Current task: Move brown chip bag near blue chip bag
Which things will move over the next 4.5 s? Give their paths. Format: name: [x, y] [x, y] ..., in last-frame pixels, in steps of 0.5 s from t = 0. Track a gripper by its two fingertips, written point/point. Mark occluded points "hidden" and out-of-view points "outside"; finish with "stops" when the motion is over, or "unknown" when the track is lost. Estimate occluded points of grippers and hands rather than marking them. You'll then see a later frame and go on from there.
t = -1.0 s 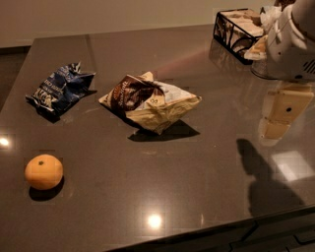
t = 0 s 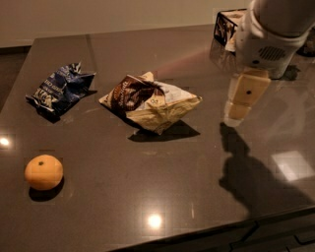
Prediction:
brown chip bag: [149, 102] [149, 102] [149, 102] [149, 102] [145, 103] [138, 102] [125, 95] [113, 86] [105, 80] [104, 80]
blue chip bag: [61, 90] [61, 90] [61, 90] [61, 90] [61, 90] [61, 90] [61, 90] [59, 90] [52, 88] [51, 89]
robot gripper: [232, 124]/[234, 100] [209, 120]/[213, 98] [189, 127]/[194, 104] [173, 133]/[178, 111] [163, 129]/[168, 113] [153, 120]/[156, 111] [136, 106]/[138, 100] [122, 96]/[124, 90] [113, 88]/[115, 82] [113, 91]/[116, 80]

